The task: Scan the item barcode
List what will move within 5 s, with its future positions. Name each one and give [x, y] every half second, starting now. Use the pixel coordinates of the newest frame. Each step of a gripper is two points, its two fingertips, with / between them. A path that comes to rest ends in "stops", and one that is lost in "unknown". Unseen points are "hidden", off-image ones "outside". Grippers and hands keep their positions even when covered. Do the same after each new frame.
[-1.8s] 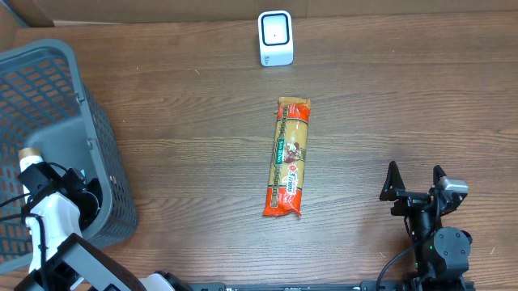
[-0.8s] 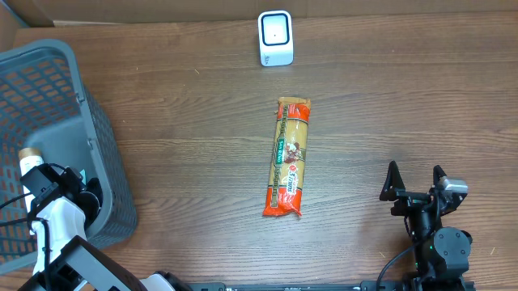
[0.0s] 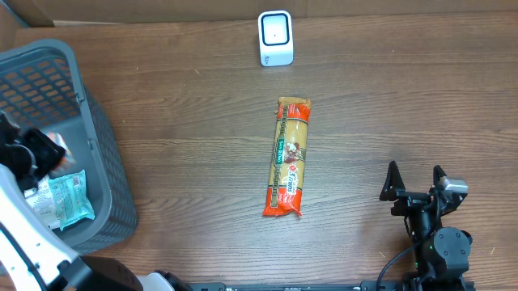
grey plastic basket: [53, 154] [53, 154] [53, 154] [53, 154] [53, 154] [48, 159] [42, 164] stops
small orange packet: [61, 151] [151, 135] [241, 119] [254, 147] [255, 158] stops
teal pouch: [70, 199] [70, 199] [70, 199] [70, 199] [70, 199] hidden hidden hidden [53, 208] stops
white tube with gold cap: [38, 192] [38, 192] [38, 192] [38, 192] [38, 192] [33, 193] [28, 194] stops
left gripper: [60, 146]/[64, 156] [152, 130]/[153, 141] [244, 114]/[243, 125] [256, 133]/[255, 145] [244, 125]/[246, 140] [194, 143]/[198, 156] [152, 155]/[157, 167] [116, 146]/[122, 158] [69, 136]/[78, 149] [54, 156]/[63, 167] [52, 174]/[59, 185]

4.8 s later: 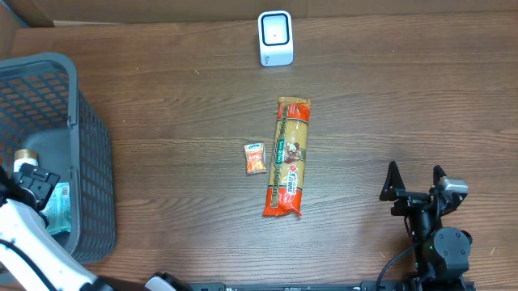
teal pouch: [53, 208] [53, 207] [53, 207] [52, 203] [39, 175] [8, 121] [88, 114] [167, 107] [218, 151] [229, 165] [229, 165]
left gripper: [50, 172]/[58, 182] [54, 176]/[61, 189] [58, 180]/[64, 195] [57, 180]/[63, 196] [38, 161]/[41, 168] [3, 112]/[6, 119] [89, 104]/[90, 112] [175, 97]/[175, 105] [227, 141]/[226, 149] [238, 150]/[236, 163] [188, 71]/[189, 83]

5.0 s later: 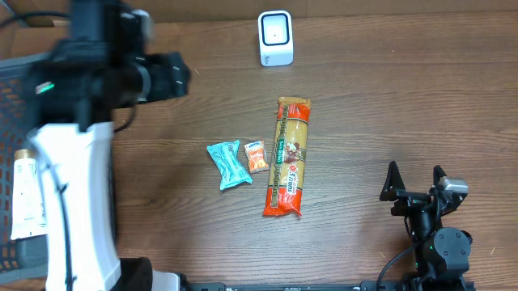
white tube with gold cap: [28, 195] [28, 195] [28, 195] [28, 195] [28, 195] [28, 195] [28, 195] [24, 170] [14, 109] [113, 124] [195, 137]
left gripper: [188, 71]/[189, 83] [119, 87]/[122, 99] [51, 103]/[56, 114] [30, 117]/[36, 129] [50, 144]/[54, 157] [54, 154]/[58, 168] [47, 166]/[51, 181] [36, 147]/[40, 159] [10, 97]/[13, 107] [115, 106]/[117, 117] [202, 116]/[203, 127]

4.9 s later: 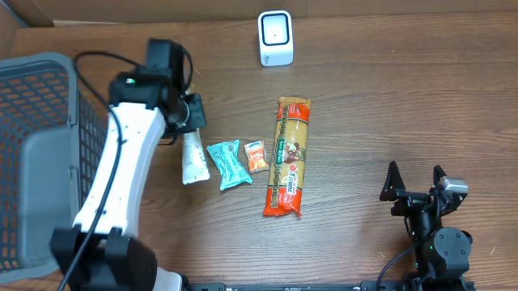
grey plastic basket: [40, 165] [40, 165] [40, 165] [40, 165] [40, 165] [40, 165] [40, 165] [40, 165] [20, 171] stops
teal pouch: [229, 165] [235, 165] [242, 164] stops
white tube with gold cap: [193, 136] [207, 144] [221, 152] [222, 158] stops
left gripper: [199, 114]/[201, 124] [214, 125]/[215, 136] [229, 136]/[228, 147] [233, 137]/[232, 151] [226, 111]/[226, 126] [184, 93]/[185, 109] [134, 126]/[136, 139] [143, 135]/[146, 144] [121, 138]/[122, 148] [149, 129]/[148, 140] [167, 128]/[166, 138]

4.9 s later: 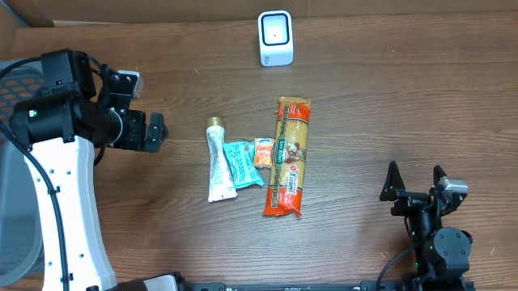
spaghetti pack with red ends: [288, 157] [288, 157] [288, 157] [288, 157] [288, 157] [288, 157] [288, 157] [288, 157] [288, 157] [288, 157] [307, 158]
right gripper: [393, 162]/[438, 166] [393, 162]/[438, 166] [393, 162]/[438, 166] [394, 161]/[438, 165] [389, 158]/[433, 159] [362, 146]/[398, 137] [340, 107]/[345, 113] [312, 129]/[318, 133] [298, 140]/[305, 144] [289, 148]/[296, 153] [303, 150]/[313, 153]

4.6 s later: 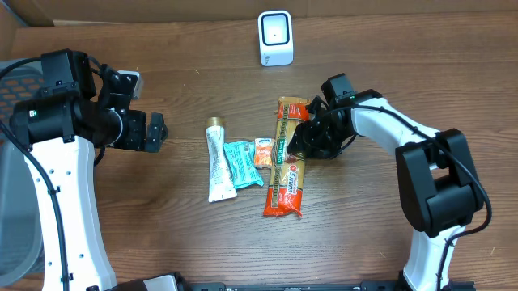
spaghetti pack with red ends: [288, 157] [311, 159] [334, 161] [327, 168] [310, 174] [305, 175] [305, 175] [305, 174] [302, 173] [317, 168] [322, 170]
right gripper: [287, 150]/[295, 154] [307, 150]/[318, 153] [326, 151]/[342, 152] [315, 160]/[331, 157] [290, 151]/[310, 148] [295, 136]/[315, 137] [309, 145]/[326, 149] [311, 166]/[325, 170] [307, 174]/[319, 178] [318, 168]/[328, 168] [313, 169]/[330, 165]

